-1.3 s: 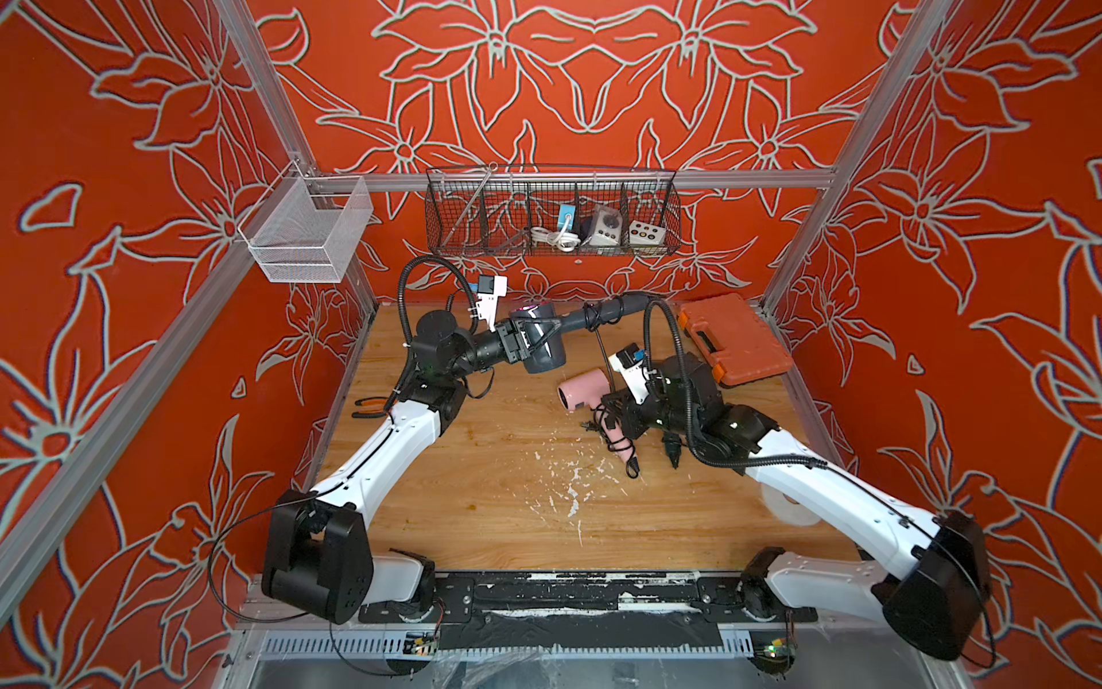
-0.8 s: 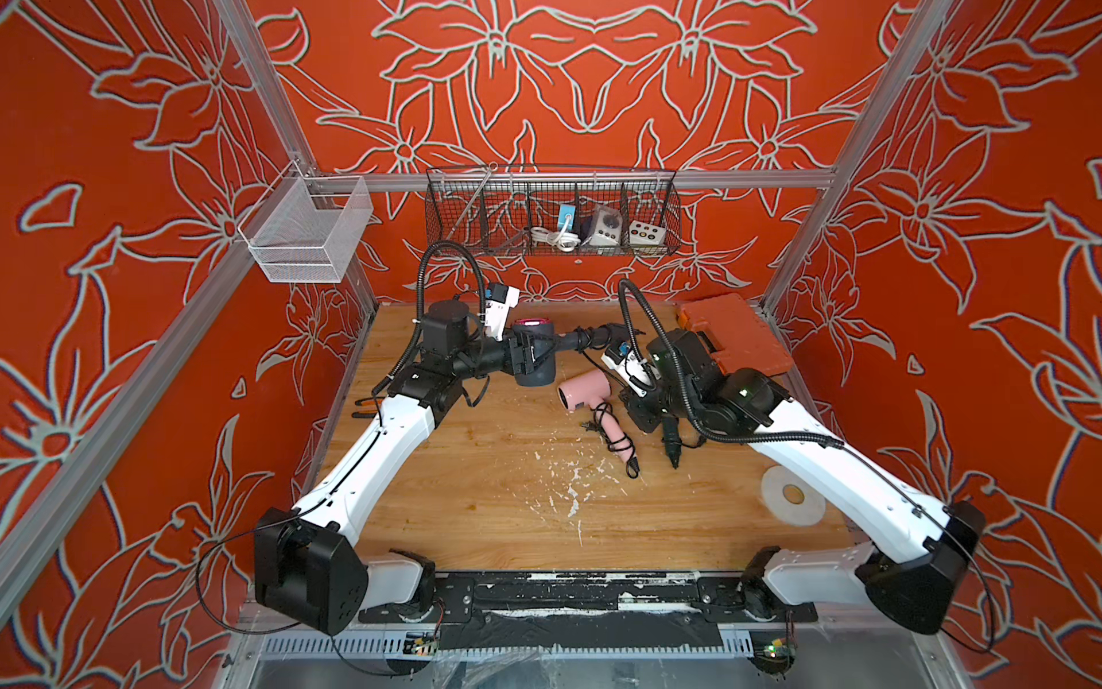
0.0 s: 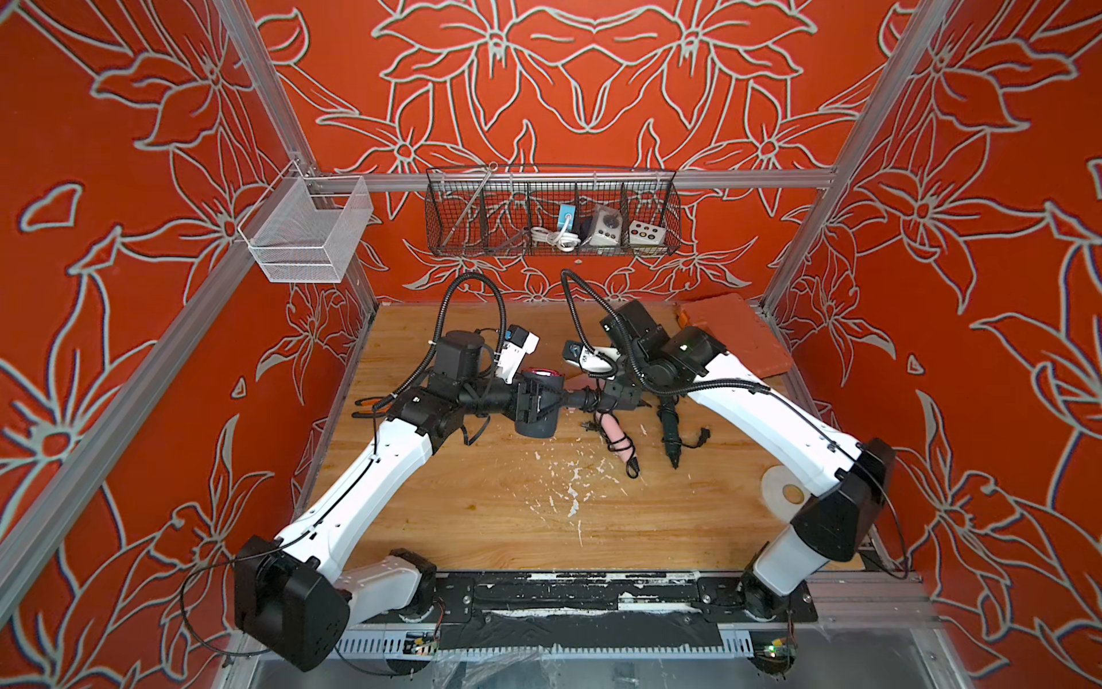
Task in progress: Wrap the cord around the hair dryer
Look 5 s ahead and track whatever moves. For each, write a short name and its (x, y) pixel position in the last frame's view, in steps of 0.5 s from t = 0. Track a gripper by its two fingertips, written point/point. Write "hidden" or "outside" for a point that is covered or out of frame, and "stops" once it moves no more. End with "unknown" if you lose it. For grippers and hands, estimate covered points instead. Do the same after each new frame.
dark grey hair dryer with cord: (570, 405) (569, 418) (567, 422) (560, 435) (553, 448) (549, 454) (547, 456) stops
robot's left gripper: (547, 390)/(567, 399) (548, 411)/(567, 414) (545, 412)/(563, 412) (534, 428)/(552, 428) (528, 438)/(546, 436) (523, 448)/(542, 445) stops
robot's right gripper: (609, 374)/(609, 372) (601, 409)/(609, 376) (602, 407)/(611, 373) (596, 424)/(606, 387) (595, 436)/(606, 399) (598, 447)/(609, 410) (604, 447)/(616, 410) (603, 464)/(613, 419) (584, 481)/(590, 437) (571, 491)/(572, 453) (560, 490)/(560, 468)

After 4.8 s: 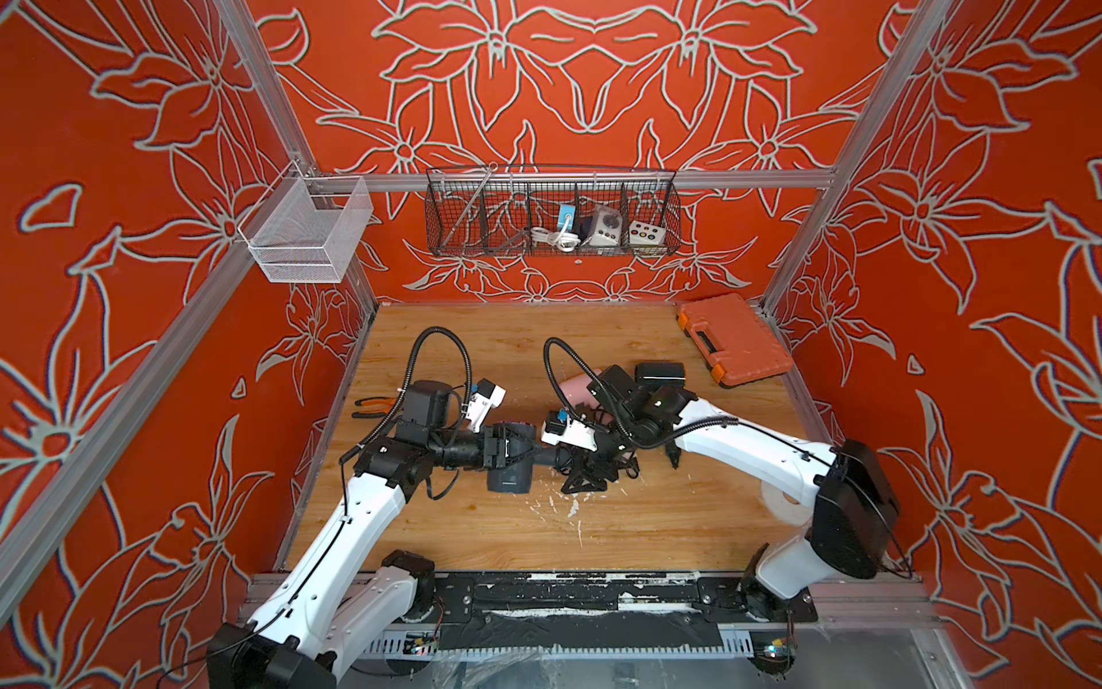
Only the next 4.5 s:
robot's left gripper: (521, 451)/(538, 447) (519, 454)/(536, 449) (496, 440)/(526, 435) (468, 422)/(506, 418) (468, 419)/(506, 415) (466, 417)/(504, 412) (432, 426)/(476, 417) (415, 415)/(460, 408) stops
robot's right gripper: (563, 493)/(562, 464) (558, 491)/(556, 475) (542, 491)/(543, 478) (547, 503)/(554, 495) (544, 498)/(559, 484) (560, 487)/(583, 464) (623, 424)/(658, 404) (684, 404)/(728, 397) (701, 403)/(746, 401) (699, 402)/(743, 400)

